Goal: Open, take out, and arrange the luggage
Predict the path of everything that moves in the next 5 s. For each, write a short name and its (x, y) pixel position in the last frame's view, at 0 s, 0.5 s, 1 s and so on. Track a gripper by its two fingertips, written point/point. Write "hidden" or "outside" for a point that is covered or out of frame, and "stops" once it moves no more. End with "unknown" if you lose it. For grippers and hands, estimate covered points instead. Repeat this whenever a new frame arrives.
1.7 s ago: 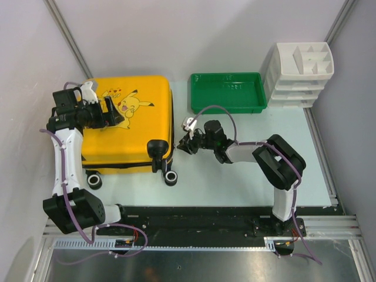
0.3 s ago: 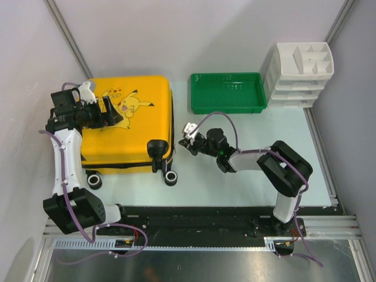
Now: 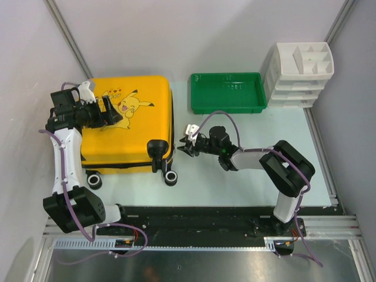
yellow Pikachu suitcase: (128, 125) (128, 125) (128, 125) (127, 124) (127, 124) (126, 124) (126, 124) (130, 125) (128, 124) (122, 123) (116, 121)
robot's left gripper: (104, 120)/(121, 117) (104, 120)/(121, 117) (104, 120)/(121, 117) (104, 119)/(121, 115) (103, 114)/(119, 111) (88, 99)/(106, 95) (79, 101)/(96, 95) (103, 84)/(120, 84) (108, 114)/(128, 118) (107, 151)/(127, 161) (105, 155)/(120, 163)
robot's right gripper: (177, 148)/(179, 141) (173, 150)/(176, 142) (173, 146)/(175, 143) (175, 144)/(175, 144) (175, 131)/(175, 131) (175, 118)/(175, 118) (174, 121)/(174, 121) (179, 134)/(179, 134) (160, 149)/(160, 149) (155, 146)/(155, 146) (156, 143)/(156, 143)

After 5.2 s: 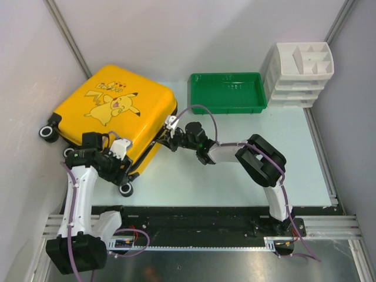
yellow Pikachu suitcase: (114, 120) (118, 120) (123, 120) (132, 120) (135, 119) (136, 119) (135, 122) (135, 125) (139, 125) (144, 124) (149, 123)
robot's left gripper: (112, 174)/(126, 181) (118, 174)/(129, 180) (123, 173)/(134, 183) (125, 172)/(135, 185) (126, 170)/(134, 183) (122, 152)/(135, 170) (98, 82)/(119, 88) (117, 67)/(133, 67) (142, 75)/(149, 76) (155, 77)/(159, 79) (161, 81)/(163, 82)
robot's right gripper: (158, 140)/(158, 140) (162, 138)/(162, 138) (169, 141)/(169, 141) (184, 133)/(184, 133) (201, 109)/(201, 109) (200, 109)/(200, 109) (199, 116)/(199, 116) (198, 124)/(198, 124) (204, 138)/(204, 138) (209, 127)/(209, 127) (210, 120)/(210, 120)

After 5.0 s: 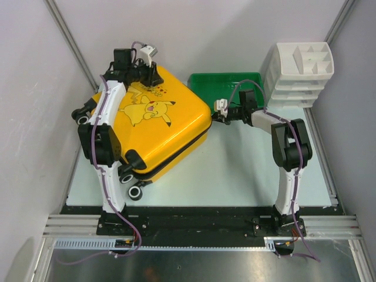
yellow Pikachu suitcase: (150, 123) (150, 124) (150, 125) (145, 125) (141, 125) (139, 125) (139, 125) (139, 126) (139, 132) (139, 138) (139, 139)
robot's left gripper: (161, 81)/(163, 82) (140, 81)/(153, 84) (103, 137)/(118, 130) (93, 112)/(108, 107) (118, 99)/(135, 104) (146, 83)/(164, 88) (143, 68)/(162, 71) (144, 65)/(162, 69) (152, 64)/(169, 71) (167, 69)/(181, 82) (160, 71)/(176, 83)
robot's right gripper: (209, 118)/(209, 118) (203, 115)/(203, 115) (202, 120)/(202, 120) (188, 142)/(188, 142) (184, 153)/(184, 153) (184, 148)/(184, 148) (184, 149)/(184, 149) (184, 149)/(184, 149) (191, 141)/(191, 141) (201, 119)/(201, 119) (196, 116)/(196, 116)

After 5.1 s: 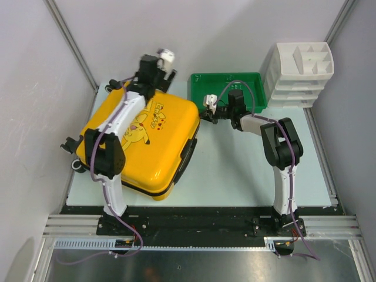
yellow Pikachu suitcase: (139, 139) (140, 141) (142, 145) (143, 146) (143, 145) (143, 145) (143, 145) (142, 145) (141, 144) (139, 142) (137, 141)
robot's left gripper: (147, 72)/(164, 81) (83, 91)/(103, 88) (116, 88)/(131, 87) (125, 85)/(139, 86) (126, 84)/(139, 86) (126, 80)/(140, 84) (116, 88)/(134, 90) (100, 106)/(117, 105) (100, 113)/(115, 112) (91, 123)/(109, 123) (87, 127)/(106, 124)
robot's right gripper: (196, 117)/(196, 117) (198, 121)/(198, 121) (201, 139)/(201, 139) (195, 131)/(195, 131) (193, 132)/(193, 132) (190, 131)/(190, 131) (206, 111)/(212, 99) (219, 129)/(228, 120) (207, 158)/(214, 150) (193, 154)/(199, 146) (197, 136)/(206, 128)

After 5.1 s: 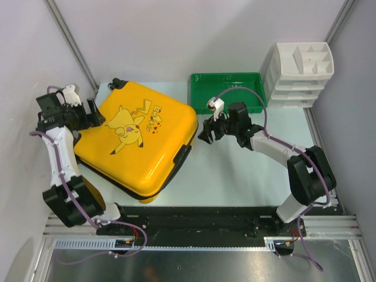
yellow Pikachu suitcase: (136, 140) (134, 137) (131, 134) (129, 132) (129, 132) (130, 131) (130, 128) (131, 126) (130, 117) (129, 113) (129, 113)
robot's left gripper: (86, 123)/(104, 119) (88, 122)/(104, 118) (81, 126)/(100, 123) (85, 141)/(105, 138) (90, 151)/(109, 153) (90, 137)/(109, 141) (80, 183)/(100, 187) (88, 171)/(107, 173) (96, 153)/(114, 151) (99, 151)/(116, 149) (99, 151)/(116, 150)
robot's right gripper: (198, 137)/(206, 129) (186, 142)/(194, 133) (182, 116)/(192, 108) (190, 123)/(198, 113) (184, 167)/(189, 156) (178, 158)/(185, 148) (181, 165)/(186, 153) (173, 163)/(180, 152) (177, 137)/(185, 129) (180, 129)/(189, 129) (173, 133)/(179, 137)

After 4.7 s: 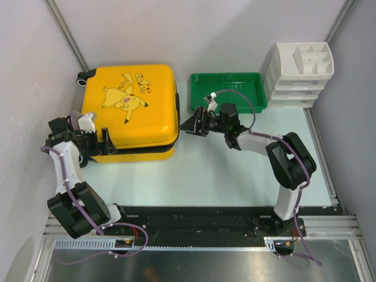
yellow Pikachu suitcase: (129, 113) (129, 113) (128, 113) (124, 111) (122, 110) (122, 106) (123, 99) (123, 94) (122, 90) stops
robot's left gripper: (99, 151)/(116, 150) (99, 151)/(116, 150) (100, 146)/(117, 146) (95, 138)/(109, 135) (96, 135)/(110, 132) (90, 86)/(106, 82) (86, 61)/(103, 57) (84, 62)/(102, 59) (80, 52)/(99, 50) (84, 52)/(103, 50) (85, 45)/(103, 44)
robot's right gripper: (178, 128)/(186, 131) (170, 135)/(176, 139) (167, 134)/(172, 137) (162, 122)/(165, 121) (161, 99)/(162, 96) (166, 95)/(168, 91) (150, 141)/(154, 126) (146, 168)/(146, 152) (146, 159)/(146, 159) (147, 161)/(147, 160) (143, 167)/(143, 167)

